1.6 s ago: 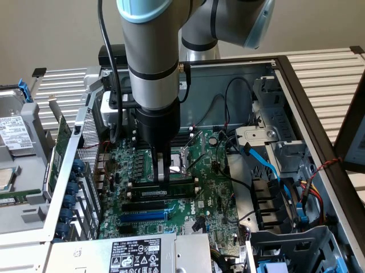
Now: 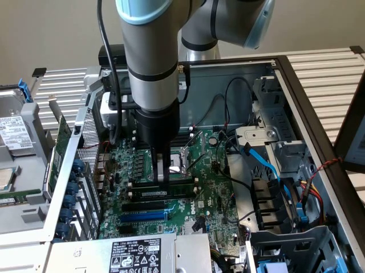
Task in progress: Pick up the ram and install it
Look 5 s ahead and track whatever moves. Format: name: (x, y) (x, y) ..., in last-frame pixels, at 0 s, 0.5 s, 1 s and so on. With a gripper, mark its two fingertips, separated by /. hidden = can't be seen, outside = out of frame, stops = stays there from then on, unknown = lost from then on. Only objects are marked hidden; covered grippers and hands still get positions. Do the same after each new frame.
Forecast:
black robot gripper: (164, 189)/(164, 187) (163, 185)/(163, 183) (163, 182)/(163, 179) (163, 178)/(163, 176) (162, 175)/(162, 172) stops

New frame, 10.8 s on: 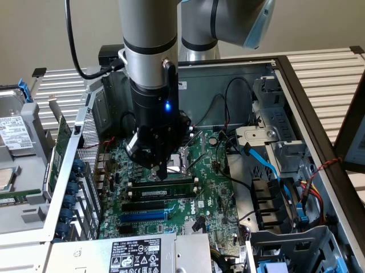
black robot gripper: (161, 179)/(164, 177) (161, 179)/(164, 178) (161, 179)/(164, 178) (161, 179)/(164, 178) (161, 180)/(164, 178) (161, 180)/(164, 179) (161, 180)/(164, 179) (160, 180)/(163, 179) (155, 181)/(159, 181) (149, 182)/(153, 182) (147, 183)/(150, 182)

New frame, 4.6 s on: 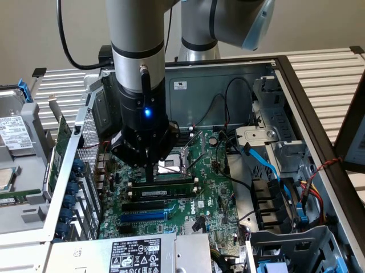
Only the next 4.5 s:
black robot gripper: (148, 183)/(152, 182) (146, 183)/(150, 182) (144, 184)/(148, 183) (143, 186)/(147, 185) (142, 187)/(146, 187) (142, 188)/(145, 188) (142, 188)/(146, 188) (143, 185)/(147, 185) (145, 183)/(148, 183) (149, 181)/(153, 181)

